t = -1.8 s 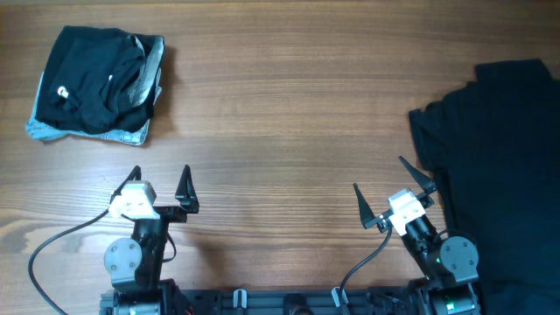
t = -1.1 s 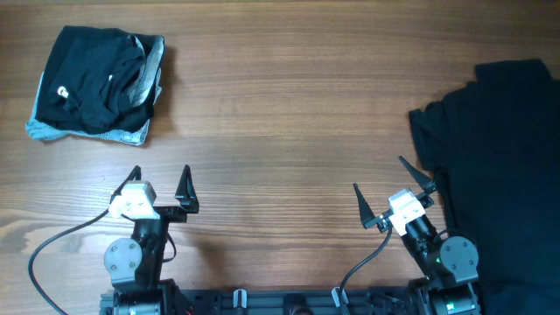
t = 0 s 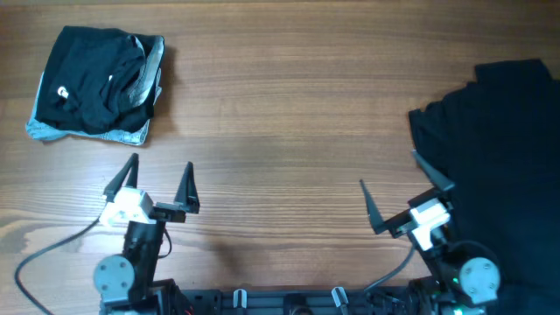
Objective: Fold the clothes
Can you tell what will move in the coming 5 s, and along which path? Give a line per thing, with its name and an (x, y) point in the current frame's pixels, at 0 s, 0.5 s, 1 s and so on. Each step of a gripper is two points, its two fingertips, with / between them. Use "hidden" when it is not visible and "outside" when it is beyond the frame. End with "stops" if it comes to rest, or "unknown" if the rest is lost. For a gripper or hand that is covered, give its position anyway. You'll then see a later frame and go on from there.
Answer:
black T-shirt: (501, 182) (501, 182) (501, 182) (501, 182) (500, 181) (499, 180) (499, 180) (493, 172) (343, 146) (295, 139) (280, 137)
robot's left gripper: (137, 154)/(187, 162) (126, 106)/(173, 98) (137, 101)/(181, 95) (147, 106)/(188, 98) (149, 109)/(189, 100) (149, 108)/(189, 100) (147, 101)/(187, 92) (145, 96)/(185, 88) (82, 83)/(137, 71) (147, 82)/(189, 73) (236, 99)/(238, 99)
robot's right gripper: (362, 182)/(412, 154) (353, 114)/(398, 91) (432, 53)/(459, 75) (426, 99)/(449, 121) (419, 113)/(445, 124) (422, 119)/(438, 124) (477, 94)/(479, 95) (466, 76)/(468, 77) (176, 196)/(209, 164) (342, 77)/(386, 83) (352, 80)/(392, 94)

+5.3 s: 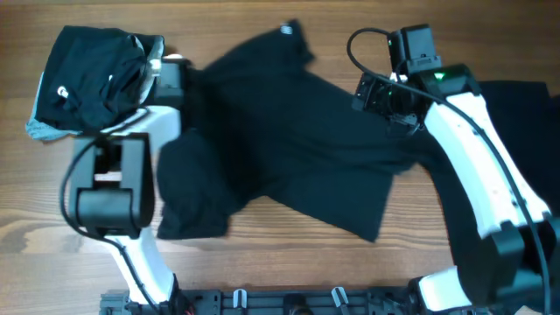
robot's left gripper: (186, 95)/(187, 95) (163, 80)/(169, 77) (161, 78)/(169, 75) (156, 81)/(174, 72) (132, 62)/(160, 51) (133, 70)/(161, 58) (133, 70)/(161, 59) (134, 74)/(162, 62) (221, 71)/(229, 71) (187, 79)/(193, 78) (161, 62)/(183, 55)
robot's right gripper: (361, 98)/(401, 112) (394, 108)/(424, 126) (401, 89)/(402, 89) (415, 41)/(447, 63) (343, 158)/(380, 168) (348, 208)/(377, 226) (382, 216)/(383, 216) (409, 212)/(429, 235) (410, 129)/(430, 145) (415, 112)/(437, 127) (391, 170)/(414, 184)

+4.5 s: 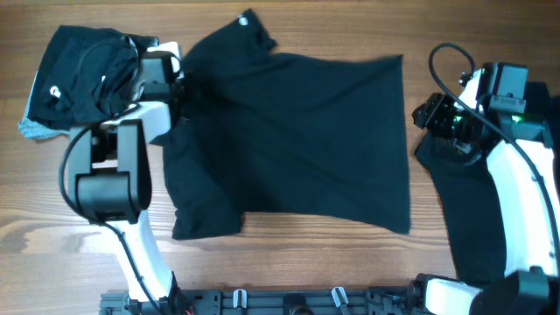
black T-shirt: (276, 134) (276, 135) (277, 135) (279, 136) (279, 136) (272, 144) (272, 144) (278, 142) (288, 137) stops
robot's left gripper: (187, 79)/(193, 78) (161, 62)/(183, 55) (145, 90)/(170, 79) (152, 167)/(173, 151) (175, 192)/(175, 192) (142, 203)/(154, 188) (180, 126)/(196, 121) (185, 123)/(211, 118) (183, 119)/(212, 114) (204, 78)/(209, 78) (192, 70)/(193, 70)
robot's right gripper: (415, 112)/(437, 127) (391, 170)/(414, 184) (393, 215)/(394, 216) (415, 210)/(428, 224) (416, 197)/(429, 212) (410, 169)/(423, 180) (390, 76)/(394, 79) (395, 65)/(399, 69) (421, 58)/(426, 66) (379, 50)/(398, 62) (358, 96)/(380, 106)

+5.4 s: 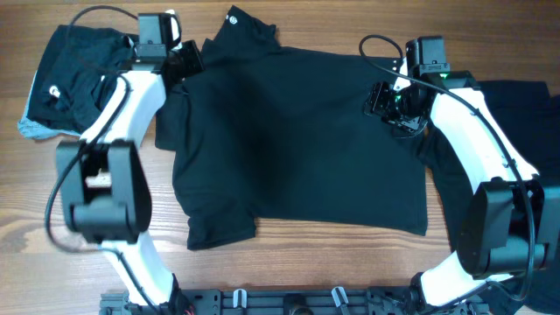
black T-shirt: (291, 135) (291, 135) (291, 135) (291, 135) (291, 135) (291, 135) (291, 135) (291, 134) (291, 126) (291, 116) (291, 112)
robot's left gripper: (184, 59)/(199, 55) (178, 149)/(186, 146) (189, 241)/(198, 231) (190, 247)/(203, 233) (195, 235)/(199, 231) (198, 229)/(198, 229) (200, 227)/(200, 227) (200, 226)/(200, 225) (195, 197)/(195, 197) (192, 147)/(192, 147) (188, 133)/(189, 133)
robot's right gripper: (364, 107)/(388, 117) (367, 126)/(391, 136) (377, 120)/(405, 133) (384, 120)/(412, 133) (398, 122)/(424, 137) (431, 149)/(456, 171) (399, 218)/(416, 240) (405, 227)/(405, 228) (405, 199)/(405, 199) (407, 164)/(407, 165) (404, 145)/(405, 146)

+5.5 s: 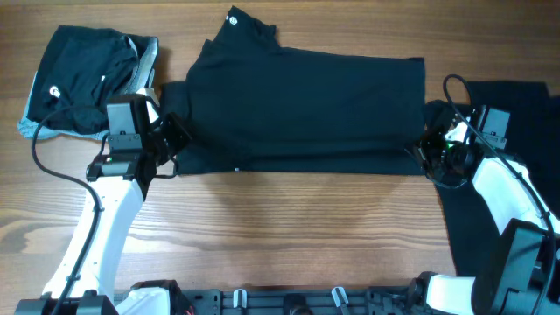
black T-shirt: (291, 108) (291, 108) (289, 109) (286, 112) (280, 120) (279, 127) stops
robot's left gripper: (185, 127)/(190, 124) (179, 148)/(202, 136) (177, 161)/(200, 149) (174, 181)/(174, 180) (172, 183)/(172, 183) (167, 192)/(179, 184) (193, 44)/(219, 40) (213, 48)/(242, 47) (209, 49)/(232, 50) (227, 49)/(227, 49) (215, 37)/(215, 37)
robot's right gripper: (406, 141)/(408, 146) (400, 134)/(417, 154) (403, 142)/(426, 164) (399, 163)/(422, 183) (400, 179)/(401, 180) (419, 150)/(437, 165) (422, 82)/(441, 95) (405, 94)/(423, 107) (397, 101)/(415, 113) (410, 64)/(426, 73) (408, 73)/(426, 83)

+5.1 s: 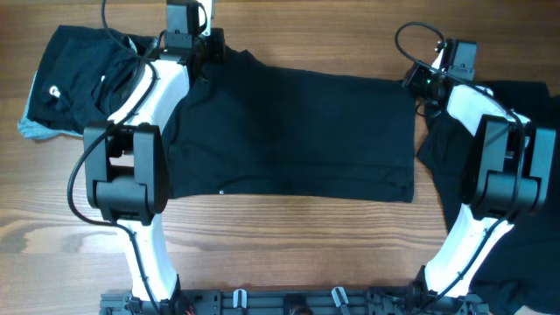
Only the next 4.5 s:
black T-shirt: (279, 130) (279, 130) (279, 130) (279, 134) (278, 141) (277, 143) stops
robot's left gripper: (215, 37)/(215, 37) (215, 40)/(215, 40) (210, 39)/(210, 39) (204, 84)/(204, 84) (186, 54)/(210, 55) (201, 71)/(209, 71) (195, 63)/(213, 63) (203, 76)/(213, 76) (205, 66)/(205, 66) (185, 100)/(185, 100)
robot's right gripper: (408, 72)/(425, 81) (404, 76)/(414, 82) (420, 75)/(420, 75) (413, 123)/(414, 123) (417, 126)/(418, 126) (417, 125)/(418, 126) (418, 125)/(418, 125) (418, 125)/(418, 126) (422, 116)/(423, 117) (424, 128)/(424, 128)

